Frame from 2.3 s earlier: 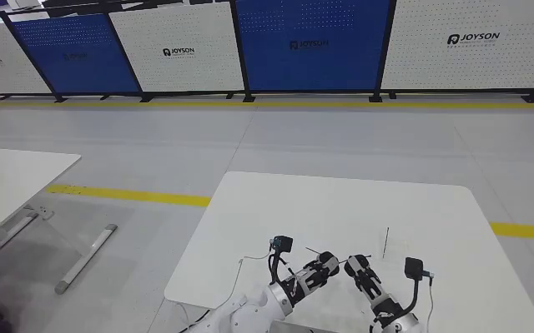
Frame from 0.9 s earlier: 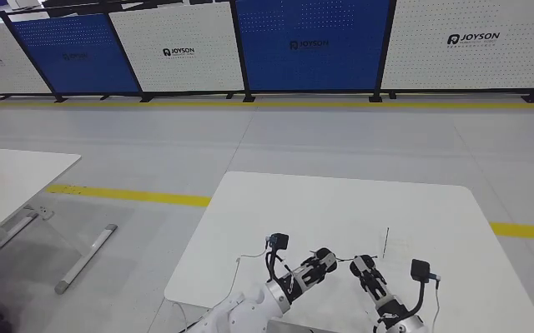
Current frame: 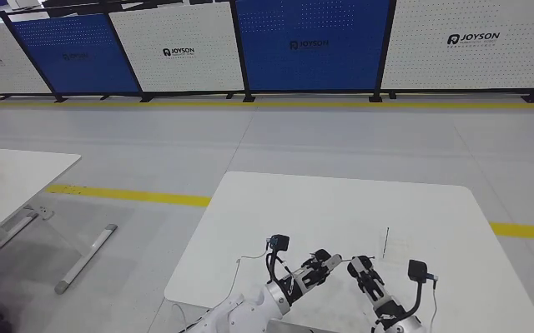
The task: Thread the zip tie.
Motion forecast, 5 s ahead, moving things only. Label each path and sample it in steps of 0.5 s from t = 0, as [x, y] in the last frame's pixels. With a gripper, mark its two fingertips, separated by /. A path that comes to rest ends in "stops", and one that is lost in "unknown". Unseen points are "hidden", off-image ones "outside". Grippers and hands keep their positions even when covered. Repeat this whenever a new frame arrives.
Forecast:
black zip tie: [342, 260] [341, 260] [340, 260] [339, 262] [340, 262] [344, 260] [344, 259] [340, 253] [332, 241] [329, 235] [330, 236]
robot's left gripper: [330, 254]/[343, 256] [335, 254]/[340, 255] [338, 256]/[339, 256] [341, 258]/[341, 258] [341, 259]/[342, 259] [330, 252]/[341, 253] [336, 252]/[336, 252] [336, 252]/[336, 252] [325, 235]/[325, 235] stops
robot's right gripper: [352, 257]/[352, 257] [352, 257]/[353, 257] [351, 257]/[352, 257] [350, 258]/[350, 258] [350, 257]/[350, 258] [355, 256]/[355, 257] [356, 256]/[356, 256] [354, 256]/[355, 257] [353, 258]/[367, 271] [343, 263]/[373, 267] [331, 267]/[362, 269]

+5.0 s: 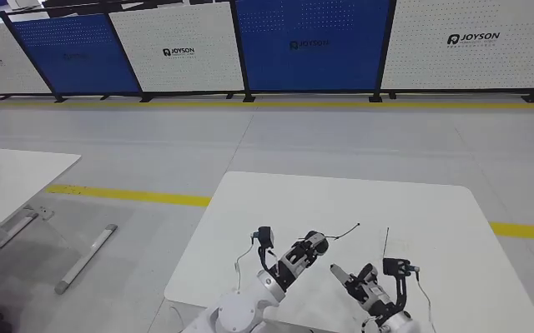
black zip tie: [330, 236] [335, 239] [338, 244] [341, 248] [344, 252] [343, 253] [343, 253] [338, 252] [338, 253] [337, 252] [334, 250]
robot's left gripper: [323, 232]/[323, 231] [327, 234]/[327, 234] [328, 238]/[328, 237] [335, 245]/[335, 245] [336, 247]/[336, 246] [336, 248]/[336, 247] [336, 248]/[336, 248] [337, 247]/[337, 247] [338, 246]/[338, 246] stops
robot's right gripper: [331, 267]/[362, 269] [339, 255]/[374, 259] [338, 253]/[348, 253] [335, 253]/[346, 253] [338, 253]/[346, 252] [338, 253]/[346, 253] [339, 253]/[345, 253] [340, 255]/[340, 255] [337, 257]/[337, 257] stops

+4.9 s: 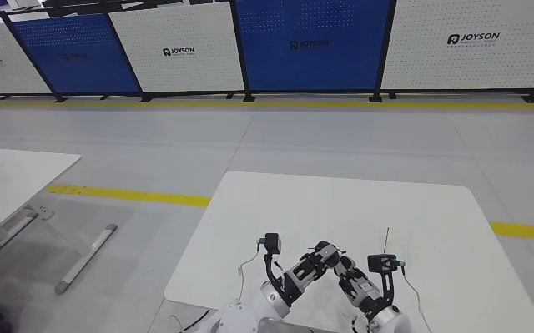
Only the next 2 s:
black zip tie: [335, 251] [330, 243] [313, 238] [309, 238] [305, 235]
robot's left gripper: [335, 243]/[335, 243] [327, 235]/[327, 235] [309, 231]/[309, 230] [305, 232]/[305, 232] [299, 226]/[299, 226]
robot's right gripper: [335, 260]/[335, 260] [343, 252]/[351, 252] [414, 259]/[422, 264] [457, 260]/[446, 268] [457, 260]/[446, 268]

